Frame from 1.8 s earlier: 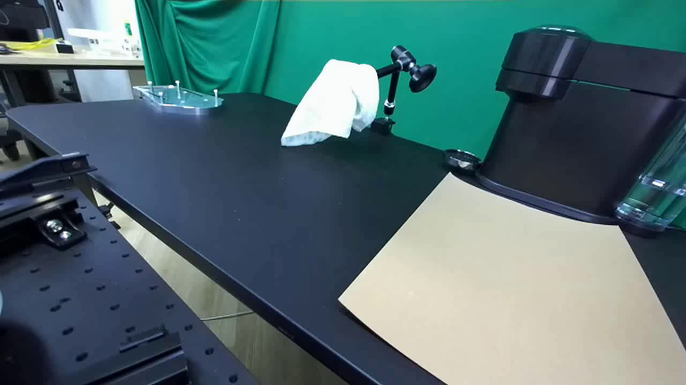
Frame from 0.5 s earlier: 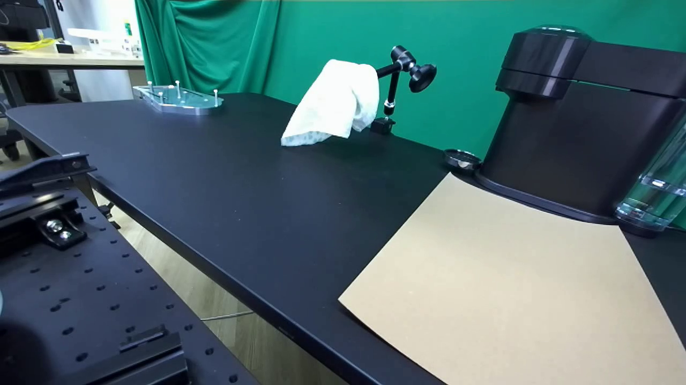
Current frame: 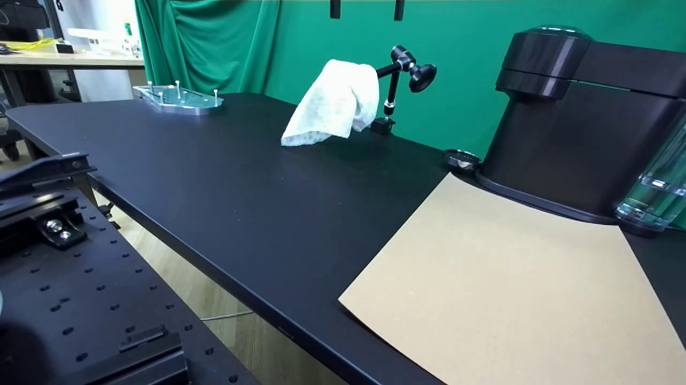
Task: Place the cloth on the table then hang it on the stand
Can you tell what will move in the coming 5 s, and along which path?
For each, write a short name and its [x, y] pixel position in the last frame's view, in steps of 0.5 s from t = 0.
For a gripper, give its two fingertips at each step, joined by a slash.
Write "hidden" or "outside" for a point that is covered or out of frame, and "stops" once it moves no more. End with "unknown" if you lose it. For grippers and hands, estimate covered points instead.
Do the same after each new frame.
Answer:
white patterned cloth: [333, 103] [333, 103] [333, 103] [333, 103] [333, 103] [332, 105] [335, 96] [322, 72] [304, 69] [304, 132] [303, 174]
black robot gripper: [336, 17]/[398, 20] [320, 45]/[364, 55] [315, 42]/[354, 53] [332, 54]/[362, 67] [348, 67]/[369, 81] [355, 74]/[363, 82] [354, 59]/[357, 62] [347, 33]/[350, 34] [324, 7]/[328, 9] [318, 35]/[337, 38] [314, 59]/[363, 60]

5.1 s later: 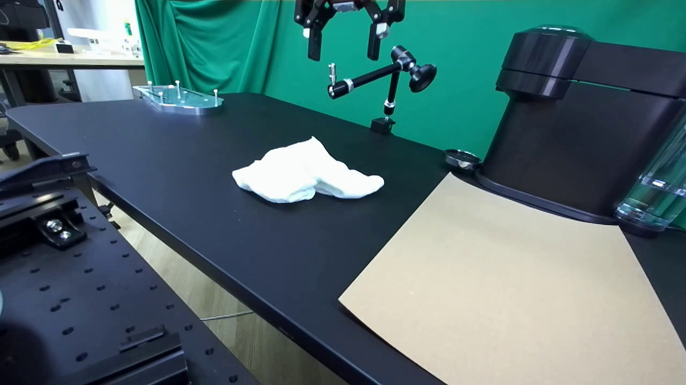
white patterned cloth: [303, 174] [303, 174] [303, 174] [303, 174] [303, 174] [304, 174] [309, 172] [337, 142] [360, 70] [376, 30] [380, 40]
black robot gripper: [314, 60]/[373, 59] [312, 60]/[373, 59] [308, 71]/[365, 69] [294, 103]/[344, 106] [281, 136]/[323, 143] [275, 164]/[307, 174] [298, 158]/[312, 160] [340, 102]/[349, 103] outside outside outside

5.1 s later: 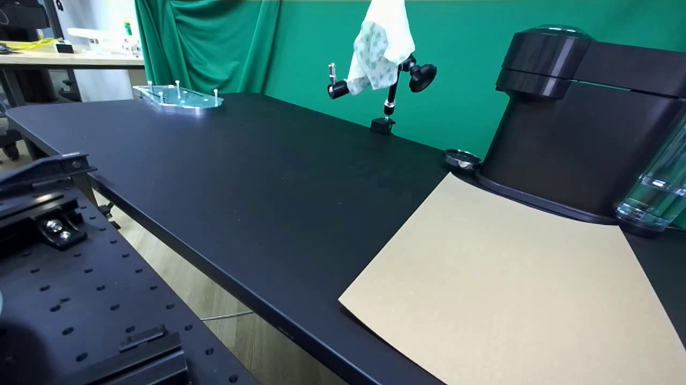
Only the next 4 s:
white patterned cloth: [381, 44] [369, 23] [361, 14] [360, 29] [352, 39] [347, 55] [338, 81] [328, 106] [323, 122]

